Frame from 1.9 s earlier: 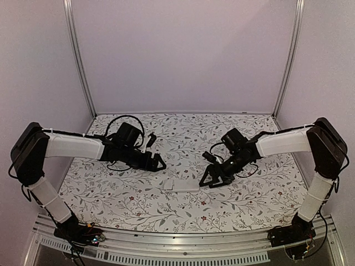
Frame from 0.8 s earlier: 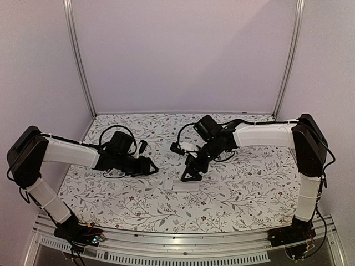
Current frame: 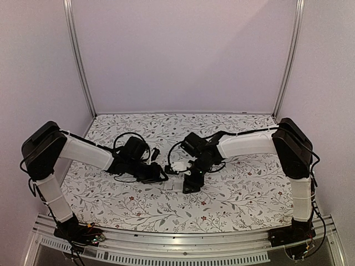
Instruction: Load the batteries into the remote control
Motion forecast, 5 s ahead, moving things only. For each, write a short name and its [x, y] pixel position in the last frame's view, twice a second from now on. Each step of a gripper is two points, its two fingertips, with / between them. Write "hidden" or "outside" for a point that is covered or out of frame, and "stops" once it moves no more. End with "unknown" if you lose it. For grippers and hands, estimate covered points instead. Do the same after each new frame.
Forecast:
robot's left gripper: [162, 180]/[168, 179] [164, 180]/[169, 179] [166, 183]/[171, 182] [167, 182]/[170, 182] [168, 183]/[172, 182] [167, 182]/[173, 181] [164, 181]/[171, 180] [166, 182]/[170, 182] [168, 183]/[171, 183] [168, 183]/[171, 183] [165, 185]/[170, 184]

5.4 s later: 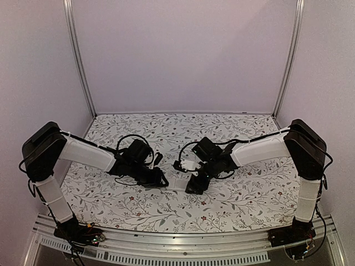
white remote control: [183, 186] [183, 185] [186, 185] [188, 185] [187, 185] [187, 185] [187, 185] [190, 176] [198, 155] [205, 139] [206, 132]
white battery cover: [170, 183] [171, 183] [174, 183] [176, 182] [175, 182] [175, 182] [175, 182] hidden hidden [195, 144] [197, 143]
robot's left gripper: [162, 185]/[168, 185] [166, 185]/[168, 185] [171, 185]/[172, 185] [170, 188]/[174, 188] [154, 170]/[170, 173] [174, 143]/[182, 158] [187, 171]/[185, 188] [187, 180]/[184, 192] [191, 178]/[188, 188] [201, 134]/[198, 146] [206, 128]/[202, 140]
robot's right gripper: [188, 191]/[194, 179] [190, 192]/[194, 181] [192, 192]/[195, 182] [193, 192]/[196, 182] [199, 192]/[206, 174] [212, 153]/[226, 137] [223, 147]/[239, 137] [225, 147]/[239, 139] [226, 145]/[240, 138] [226, 134]/[230, 121] [215, 134]/[216, 117]

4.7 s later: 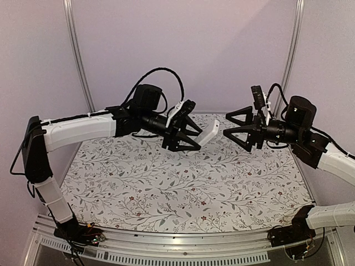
white remote control: [206, 136] [207, 130] [207, 128] [207, 128] [208, 129] [207, 141] [202, 160] [201, 171] [201, 173] stops
robot's left gripper: [203, 135]/[200, 147] [207, 127]/[202, 138] [208, 127]/[204, 137] [209, 127]/[204, 138] [206, 125]/[204, 142] [166, 110]/[181, 114] [147, 123]/[165, 123] [144, 131]/[162, 130] [143, 131]/[161, 129] [143, 134]/[162, 133] [146, 130]/[165, 130]
robot's right gripper: [224, 132]/[226, 117] [212, 134]/[212, 117] [208, 129]/[209, 117] [206, 130]/[207, 117] [205, 128]/[208, 119] [200, 132]/[208, 127] [193, 158]/[203, 154] [191, 170]/[200, 165] [187, 174]/[202, 167] [207, 163]/[223, 157] [216, 170]/[231, 160]

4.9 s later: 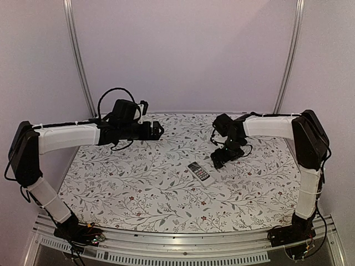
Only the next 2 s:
white remote control: [200, 174] [197, 175] [193, 176] stops
robot's left gripper: [145, 131]/[163, 131] [145, 130]/[164, 130] [145, 130]/[164, 130] [145, 123]/[164, 122] [134, 130]/[153, 129]
robot's right gripper: [216, 167]/[232, 159] [210, 177]/[224, 167] [199, 180]/[214, 171] [204, 168]/[220, 161] [227, 144]/[244, 142]

